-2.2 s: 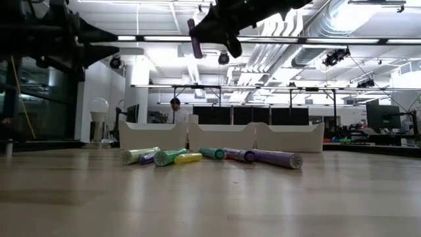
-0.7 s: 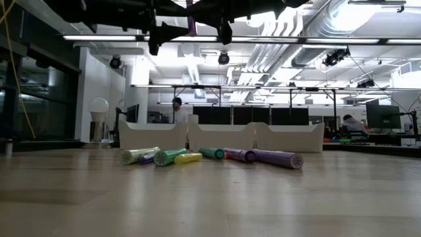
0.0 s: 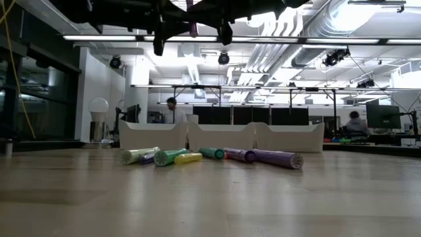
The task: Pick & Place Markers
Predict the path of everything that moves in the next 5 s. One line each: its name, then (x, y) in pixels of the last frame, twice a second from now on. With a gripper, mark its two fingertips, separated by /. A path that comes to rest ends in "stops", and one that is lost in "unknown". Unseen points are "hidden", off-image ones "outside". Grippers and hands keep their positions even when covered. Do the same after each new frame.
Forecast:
purple highlighter: (191, 15) (192, 15) (190, 24) (188, 34) (167, 61) (157, 89) (157, 107) (157, 116) (157, 122) hidden hidden
robot's left gripper: (196, 25)/(196, 19) (196, 24)/(196, 20) (196, 24)/(196, 20) (193, 38)/(194, 34) (165, 74)/(167, 73) (154, 95)/(155, 95) (146, 108)/(146, 109) (154, 117)/(154, 117) (149, 126)/(149, 126) (148, 128)/(148, 129) (158, 119)/(161, 118)
robot's right gripper: (188, 9)/(188, 13) (188, 9)/(188, 13) (188, 1)/(189, 13) (222, 24)/(227, 34) (250, 48)/(256, 54) (257, 55)/(263, 59) stops

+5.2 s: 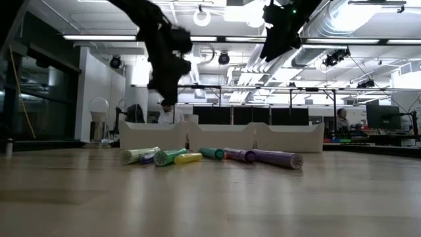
robot's left gripper: (173, 104)/(176, 102) (188, 81)/(190, 77) (153, 98)/(159, 93) (124, 113)/(131, 110) (121, 119)/(127, 117) (120, 119)/(127, 117) (120, 119)/(128, 117) (128, 119)/(126, 118) (133, 141)/(125, 142) (129, 157)/(119, 158) (115, 163)/(114, 163)
robot's right gripper: (260, 58)/(265, 62) (261, 59)/(266, 63) (262, 60)/(267, 63) (261, 60)/(267, 63) (263, 60)/(268, 64) (269, 64)/(274, 68) (271, 65)/(277, 70) (272, 65)/(276, 69) (270, 64)/(274, 68) (270, 64)/(275, 69) (275, 67)/(280, 71)

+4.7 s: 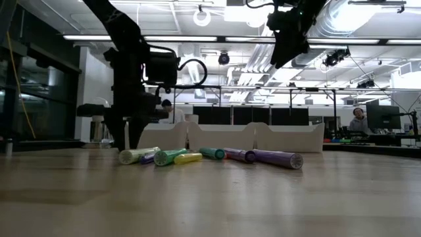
thin red pen: hidden (134, 153) (152, 150) (189, 125) (218, 84) (228, 65) (230, 64) (230, 64) (242, 78) (257, 95) (271, 108)
robot's left gripper: (121, 162)/(113, 162) (118, 162)/(116, 163) (139, 155)/(137, 155) (176, 133)/(175, 133) (223, 77)/(223, 77) (230, 63)/(230, 63) (236, 57)/(236, 57) (236, 57)/(236, 57) (228, 65)/(227, 66) (184, 86)/(185, 83) (182, 83)/(184, 82)
robot's right gripper: (271, 65)/(275, 69) (283, 82)/(288, 87) (268, 106)/(271, 112) (259, 97)/(259, 103) (244, 65)/(247, 70) (235, 47)/(239, 52) (234, 47)/(236, 50) (235, 47)/(236, 49) (237, 58)/(238, 59) (254, 87)/(255, 88) (273, 104)/(275, 105)

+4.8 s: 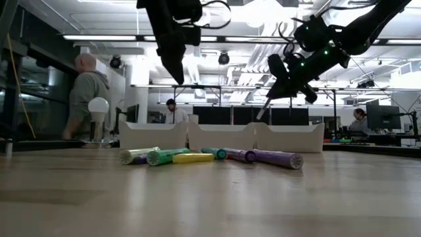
thin red pen: (266, 105) (278, 113) (282, 115) (283, 117) (285, 122) hidden hidden hidden hidden hidden hidden
robot's left gripper: (180, 85)/(181, 82) (194, 78)/(196, 78) (199, 72)/(203, 73) (199, 71)/(203, 72) (201, 70)/(205, 70) (201, 70)/(204, 71) (197, 70)/(200, 70) (184, 72)/(187, 70) (180, 75)/(182, 70) (150, 74)/(153, 66) (136, 54)/(137, 44)
robot's right gripper: (266, 98)/(268, 99) (277, 108)/(279, 110) (280, 112)/(282, 114) (279, 112)/(282, 114) (276, 110)/(284, 116) (272, 104)/(280, 111) (262, 82)/(269, 86) (259, 74)/(266, 80) (257, 72)/(264, 77) (258, 84)/(266, 90) (257, 128)/(269, 135)

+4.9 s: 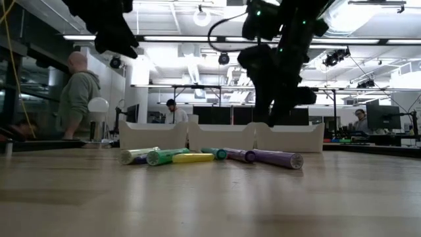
pink highlighter: hidden hidden hidden hidden (289, 157) (294, 157) (286, 146) (255, 131) (232, 113) (226, 118) (225, 127)
teal marker: (214, 153) (214, 153) (214, 153) (206, 153) stops
robot's right gripper: (255, 119)/(266, 126) (263, 149)/(277, 154) (263, 155)/(277, 159) (283, 169)/(295, 168) (290, 170)/(298, 169) (292, 170)/(294, 170) (283, 152)/(285, 152) (251, 133)/(253, 133) (221, 108)/(222, 109) (218, 103)/(219, 104) (220, 127)/(220, 127)

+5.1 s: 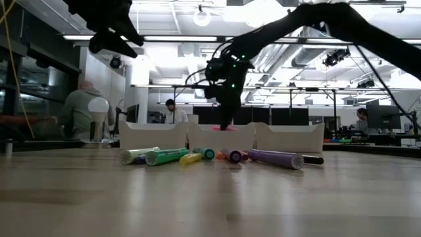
robot's left gripper: (136, 56)/(142, 45) (136, 56)/(142, 45) (136, 56)/(142, 45) (136, 56)/(141, 44) (136, 52)/(137, 38) (129, 56)/(128, 43) (128, 54)/(125, 41) stops
robot's right gripper: (221, 130)/(222, 130) (224, 134)/(224, 134) (225, 134)/(226, 134) (225, 111)/(229, 112) (232, 112)/(237, 114) (243, 132)/(249, 133) (257, 143)/(265, 141) (279, 140)/(289, 141) (271, 140)/(281, 141) (276, 150)/(287, 151) (277, 165)/(289, 165)

